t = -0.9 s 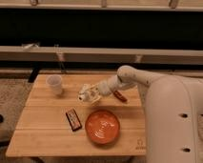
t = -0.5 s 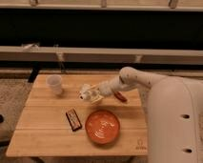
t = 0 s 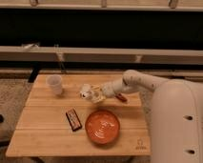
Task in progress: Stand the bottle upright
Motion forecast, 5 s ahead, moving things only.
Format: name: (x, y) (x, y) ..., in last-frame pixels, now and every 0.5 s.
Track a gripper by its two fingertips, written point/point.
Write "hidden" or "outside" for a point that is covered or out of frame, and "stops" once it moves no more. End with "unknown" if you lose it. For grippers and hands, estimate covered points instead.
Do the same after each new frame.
clear bottle with white cap: (92, 94) (94, 94) (95, 93) (96, 92) (97, 91) (98, 90) stops
robot's right gripper: (90, 95)/(91, 101) (91, 94)/(93, 100) (93, 92)/(94, 98) (95, 91)/(95, 96) (96, 90)/(96, 95) (97, 88)/(96, 94) stops

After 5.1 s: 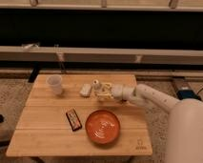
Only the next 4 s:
robot's right gripper: (98, 88)/(96, 93) (99, 87)/(98, 92) (100, 87)/(99, 91) (101, 87)/(99, 92) (101, 87)/(99, 92) (103, 83)/(97, 98) (104, 84)/(97, 100) (105, 85)/(98, 101) (105, 86)/(99, 102)

